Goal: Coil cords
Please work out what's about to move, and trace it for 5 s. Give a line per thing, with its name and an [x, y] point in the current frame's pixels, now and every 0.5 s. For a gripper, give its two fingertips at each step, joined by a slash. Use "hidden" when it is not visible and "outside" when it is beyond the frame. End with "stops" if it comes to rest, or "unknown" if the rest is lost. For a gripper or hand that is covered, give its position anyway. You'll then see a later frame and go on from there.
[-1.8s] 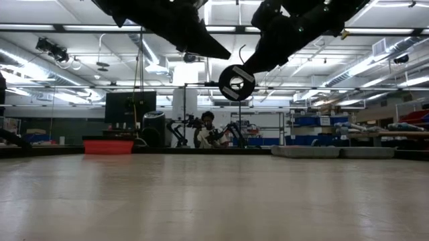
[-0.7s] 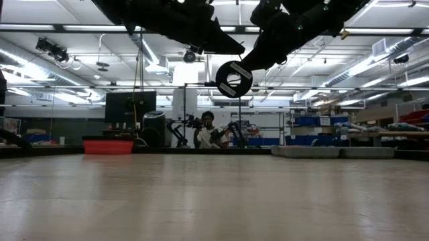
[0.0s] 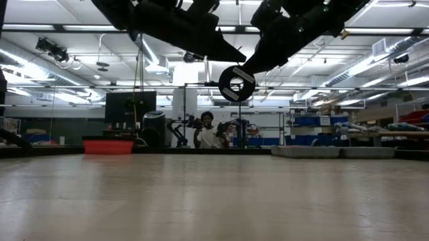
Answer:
black wire spool: [237, 84] [236, 84] [239, 87] [239, 86] [241, 92] [240, 91] [239, 89] [235, 84] [234, 81] [235, 83] [237, 87]
robot's left gripper: [246, 58]/[246, 58] [232, 63]/[232, 63] [229, 67]/[230, 67] [225, 75]/[225, 75] [226, 71]/[227, 71] [232, 56]/[234, 56] [237, 49]/[239, 49] [237, 48]/[239, 48] [238, 48]/[239, 48] [233, 62]/[233, 62] [228, 71]/[228, 71]

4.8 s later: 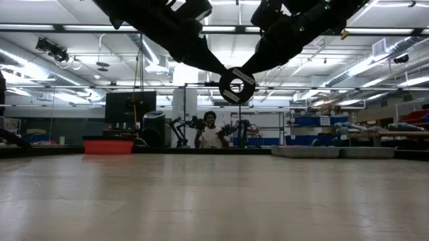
black wire spool: [237, 86] [238, 89] [240, 93] [242, 92] [244, 92] [251, 99] [261, 110] [262, 112] [255, 103] [254, 102] [252, 100]
robot's left gripper: [227, 71]/[227, 71] [225, 75]/[225, 75] [218, 87]/[218, 87] [221, 107]/[221, 107] [223, 108]/[223, 108] [221, 111]/[221, 111] [219, 105]/[219, 107] [230, 81]/[228, 87] [232, 74]/[231, 82] [229, 81]/[228, 87] [230, 80]/[230, 82]
robot's right gripper: [239, 75]/[239, 75] [241, 77]/[241, 77] [245, 83]/[245, 84] [245, 82]/[245, 82] [245, 83]/[245, 83] [248, 87]/[248, 87] [258, 102]/[258, 102] [258, 101]/[258, 101] [252, 93]/[252, 93] stops

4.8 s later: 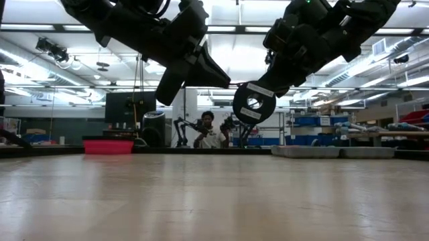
black wire spool: [254, 102] [249, 97] [244, 92] [240, 87] [239, 83] [238, 78] stops
robot's left gripper: [229, 81]/[229, 84] [230, 81]/[230, 81] [222, 95]/[222, 95] [222, 94]/[222, 94] [224, 90]/[224, 91] [225, 88]/[225, 89] [228, 85]/[228, 86] [229, 85]/[229, 86] [228, 85]/[228, 86] [228, 85]/[228, 88] [227, 87]/[227, 90]
robot's right gripper: [251, 92]/[251, 92] [251, 92]/[251, 92] [242, 80]/[242, 80] [240, 77]/[240, 77] [237, 71]/[237, 71] stops

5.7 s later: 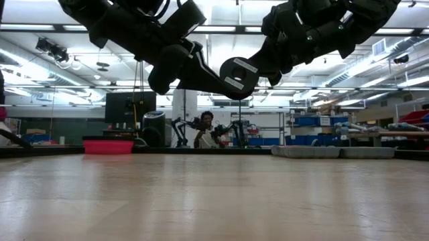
black wire spool: [239, 78] [234, 80] [238, 87] [239, 88] [235, 80] [232, 73] [232, 71] [234, 68] [241, 61] [255, 73] [267, 98]
robot's left gripper: [227, 87]/[227, 90] [226, 90]/[226, 93] [215, 102]/[214, 106] [219, 94]/[220, 97] [221, 91]/[222, 94] [223, 87]/[224, 90] [224, 87]/[225, 90] [224, 86]/[225, 89] [224, 86]/[225, 89] [215, 84]/[217, 86] [193, 66]/[194, 65]
robot's right gripper: [237, 73]/[237, 73] [236, 71]/[236, 71] [239, 78]/[239, 78] [240, 79]/[240, 79] [235, 70]/[235, 70] [234, 67]/[234, 67] [234, 63]/[234, 63] [232, 59]/[232, 59] [238, 53]/[238, 53] [257, 68]/[257, 68] [264, 88]/[264, 88]

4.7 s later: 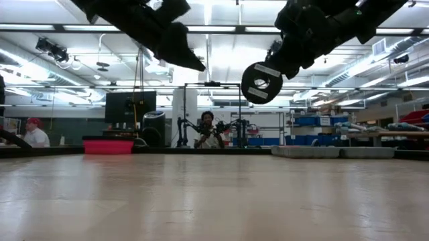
black wire spool: [261, 83] [272, 110] [262, 133] [254, 142] [256, 143] [259, 143] [261, 143] [265, 143] [283, 143] [307, 144] [321, 144]
robot's left gripper: [204, 70]/[206, 71] [188, 61]/[189, 60] [175, 71]/[175, 68] [167, 84]/[167, 82] [160, 92]/[158, 89] [154, 92]/[153, 90] [157, 86]/[156, 83] [160, 77]/[159, 74] [160, 76]/[159, 73] [161, 69]/[161, 66] [163, 51]/[162, 47]
robot's right gripper: [258, 72]/[258, 72] [269, 98]/[269, 98] [259, 119]/[259, 119] [251, 131]/[251, 131] [254, 133]/[253, 133] [258, 132]/[257, 134] [259, 110]/[257, 113] [271, 78]/[268, 81] [300, 72]/[296, 74] [320, 100]/[316, 103] [327, 126]/[323, 129]

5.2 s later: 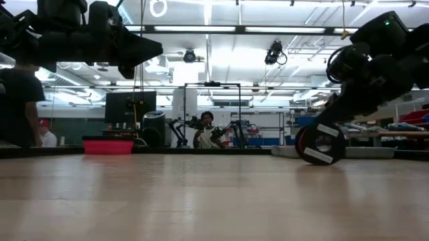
black wire spool: [321, 144] [307, 143] [307, 144] [314, 143] [323, 144] [324, 144] [318, 144] stops
robot's left gripper: [163, 50]/[162, 46] [163, 50]/[162, 46] [147, 50]/[145, 46] [131, 31]/[129, 26] [126, 40]/[123, 35] [116, 39]/[113, 34] [116, 67]/[113, 64] stops
robot's right gripper: [317, 119]/[314, 121] [303, 100]/[299, 103] [298, 90]/[295, 93] [301, 74]/[297, 78] [314, 14]/[310, 20] [324, 56]/[319, 60] [349, 122]/[343, 123] [343, 77]/[337, 81] [344, 59]/[338, 63] stops

